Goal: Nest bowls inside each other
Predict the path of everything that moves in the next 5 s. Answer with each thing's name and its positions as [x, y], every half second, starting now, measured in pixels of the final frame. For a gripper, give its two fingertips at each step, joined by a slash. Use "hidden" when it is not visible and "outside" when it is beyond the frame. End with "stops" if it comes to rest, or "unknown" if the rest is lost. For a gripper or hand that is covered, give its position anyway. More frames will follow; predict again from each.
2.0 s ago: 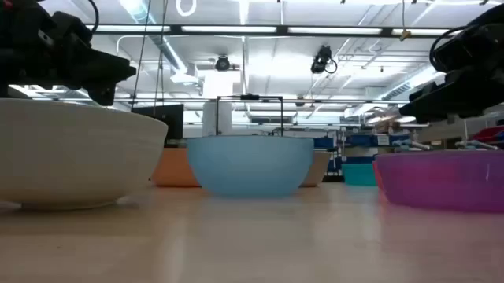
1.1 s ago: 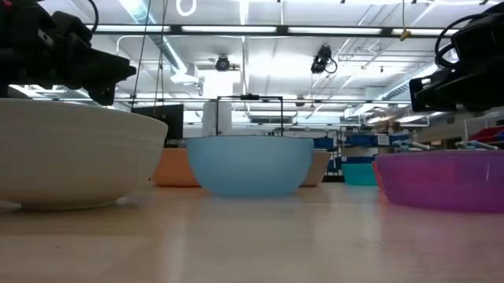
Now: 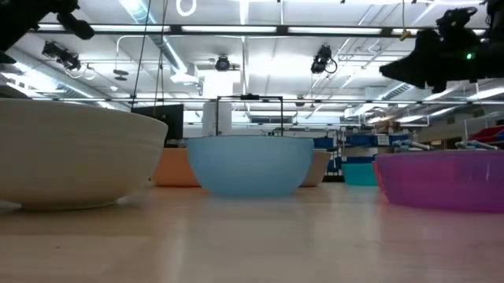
robot's left gripper: outside outside outside outside outside outside [182, 33]/[184, 25] [167, 78]/[164, 73] [169, 82]/[165, 77] [190, 20]/[191, 14] outside
robot's right gripper: [380, 65]/[383, 69] [391, 22]/[390, 31] outside outside/[341, 6] outside outside/[267, 4] [256, 27]/[262, 36] [281, 3]/[288, 12] [284, 11]/[293, 21] [234, 71]/[246, 84] [222, 121]/[235, 131]

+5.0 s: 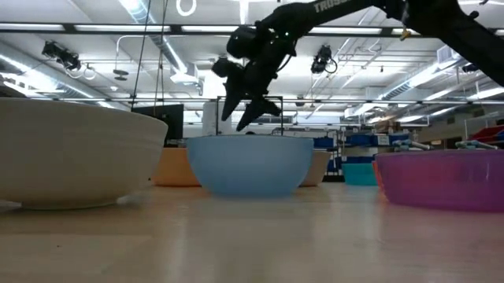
light blue bowl: [250, 166] [250, 166] [250, 166] [254, 166] [277, 165] [281, 165] [273, 165] [266, 164] stops
large orange bowl: [184, 167] [184, 167] [184, 167] [183, 157] [180, 111] [200, 110] [236, 138] [266, 160] [266, 156] stops
robot's right gripper: [222, 121]/[235, 131] [214, 136]/[227, 144] [213, 142]/[226, 149] [214, 161]/[224, 166] [206, 135]/[206, 135] [257, 73]/[257, 73] [273, 92]/[273, 92] [281, 103]/[285, 107] [268, 105]/[275, 109] [247, 103]/[256, 111] [260, 146]/[269, 151]

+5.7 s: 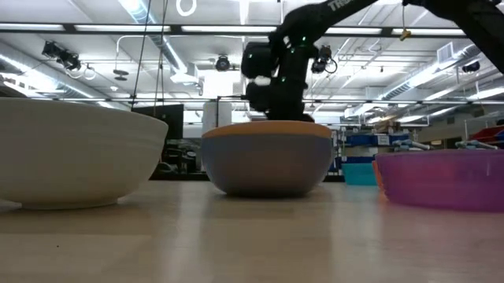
grey-beige bowl: hidden [290, 88] [276, 120] [266, 146] stops
white bowl: [68, 153] [68, 153] [68, 153] [68, 153] [68, 153] [68, 153] [68, 153] [68, 153] [110, 53] [248, 49] [268, 88]
robot's left gripper: outside outside outside [166, 10]/outside [105, 70]/[93, 57] [96, 113]/[89, 100] [98, 132]/[94, 122] [95, 164]/[89, 156] [136, 103]/[136, 103] [234, 77]/[234, 77] [247, 120]/[248, 117]
robot's right gripper: [275, 149]/[276, 150] [269, 56]/[269, 56] [268, 45]/[271, 58] [284, 42]/[292, 52] [333, 1]/[341, 8] [330, 17]/[338, 22] [314, 41]/[322, 47] [315, 38]/[323, 44] [316, 38]/[324, 44] [339, 25]/[347, 30] [357, 11]/[364, 16]

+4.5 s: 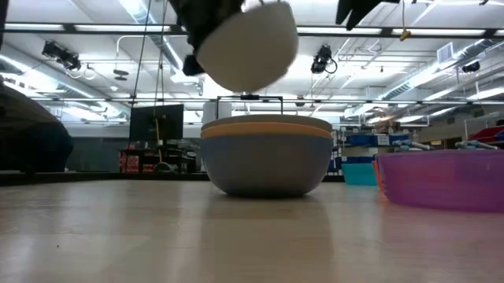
white bowl: [248, 49] [268, 88] [270, 112] [262, 135] [262, 136] [262, 138] [262, 138] [262, 138] [263, 139] [266, 142] [266, 142]
robot's left gripper: [234, 77]/[234, 77] [247, 120]/[248, 117] [252, 108]/[258, 99] [233, 115]/[243, 100] [232, 112]/[248, 88] [225, 99]/[239, 78] [230, 99]/[243, 80] [218, 105]/[232, 77] [232, 92]/[246, 66] [229, 119]/[245, 94] [242, 42]/[254, 12]
robot's right gripper: [339, 25]/[347, 30] [357, 11]/[364, 16] [349, 24]/[356, 28] [344, 26]/[351, 30] [344, 26]/[351, 30] [344, 26]/[351, 30] [344, 27]/[351, 30] [344, 27]/[351, 30] [344, 27]/[351, 30] [345, 26]/[352, 30] [365, 49]/[373, 53]

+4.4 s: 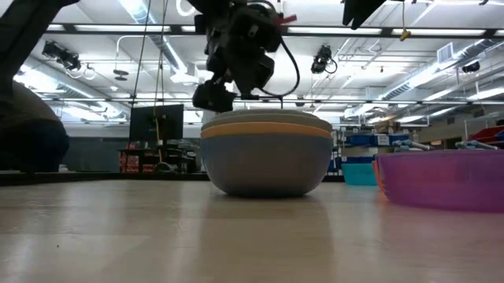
small red-orange bowl: [415, 178] [415, 178] [415, 178] [415, 178] [415, 178] [355, 118] [292, 89] hidden hidden hidden hidden
robot's left gripper: [229, 118]/[245, 94] [240, 61]/[253, 30] outside [196, 2]/outside [196, 5]/outside [194, 7]/outside stops
robot's right gripper: [345, 26]/[351, 30] [355, 38]/[362, 41] [384, 97]/[393, 101] [396, 144]/[405, 147] [407, 175]/[416, 178] [347, 117]/[347, 117] [269, 55]/[269, 55] [268, 48]/[273, 64] [356, 41]/[359, 54] [433, 92]/[437, 101] [452, 166]/[459, 170]

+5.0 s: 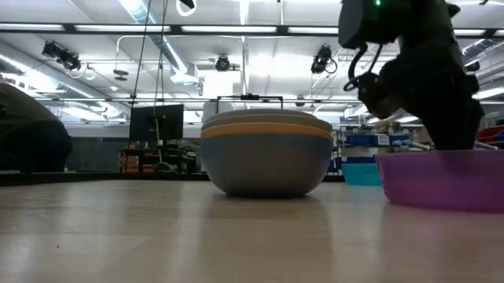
small purple bowl: [457, 180] [393, 149] [330, 118] [267, 86] hidden hidden hidden hidden hidden hidden hidden
small teal bowl: [369, 174] [369, 174] [369, 174] [369, 174] [369, 174] [369, 174] [369, 174] [369, 174] [372, 172] [378, 170] [327, 81]
robot's right gripper: [452, 166]/[459, 170] [442, 157]/[442, 157] [353, 65]/[353, 65] [285, 101]/[285, 101] [287, 93]/[294, 102] [316, 101]/[323, 103] [340, 114]/[349, 116] [345, 141]/[353, 142] [360, 172]/[368, 172] [360, 170]/[360, 171] [314, 72]/[314, 72]

